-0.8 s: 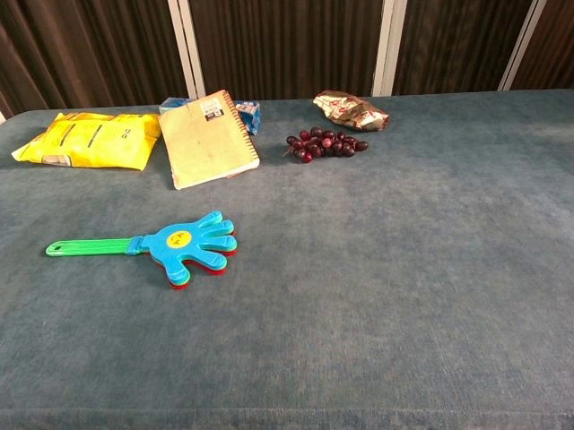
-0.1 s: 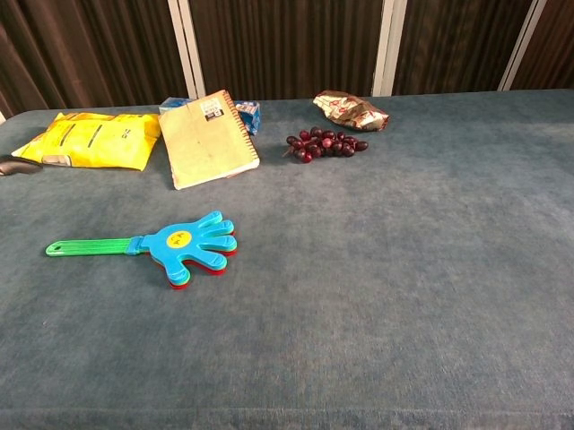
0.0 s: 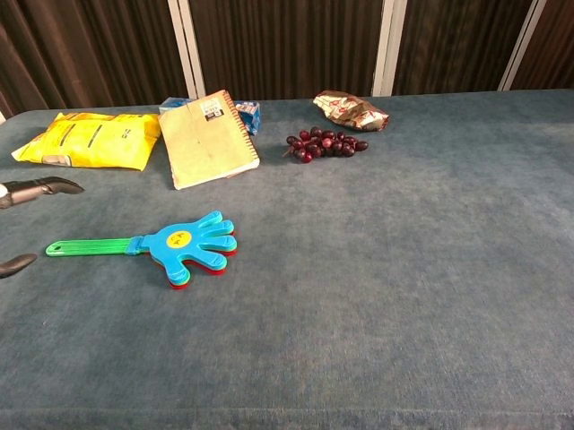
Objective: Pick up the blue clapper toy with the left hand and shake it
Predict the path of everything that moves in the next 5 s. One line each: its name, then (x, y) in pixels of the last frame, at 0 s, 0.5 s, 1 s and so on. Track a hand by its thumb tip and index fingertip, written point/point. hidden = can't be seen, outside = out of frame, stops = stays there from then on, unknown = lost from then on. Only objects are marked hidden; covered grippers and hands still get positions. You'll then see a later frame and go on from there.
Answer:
blue hand-shaped clapper toy: (156, 245) (156, 245) (156, 245) (157, 243) (159, 236) (160, 223) (149, 186) (80, 76) (149, 210) (122, 122) (62, 63)
left robot hand: (37, 256)/(84, 190) (98, 259)/(133, 225) (123, 260)/(151, 233) (134, 256)/(155, 233) (140, 245)/(156, 226) (142, 232)/(157, 213) (134, 204)/(147, 178) (75, 99)/(97, 77) (127, 225)/(147, 196) (97, 149)/(118, 116) (49, 84)/(77, 67)

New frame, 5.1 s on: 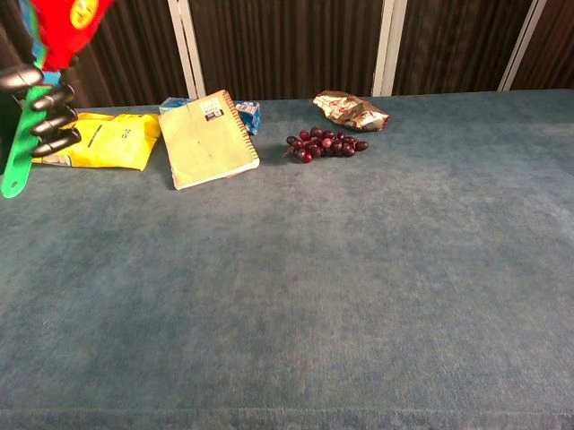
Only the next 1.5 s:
blue hand-shaped clapper toy: (54, 56) (128, 181) (146, 228) (145, 244)
left robot hand: (42, 75)/(72, 60) (110, 194)/(130, 169) (124, 235)/(150, 214) (105, 227)/(133, 166)

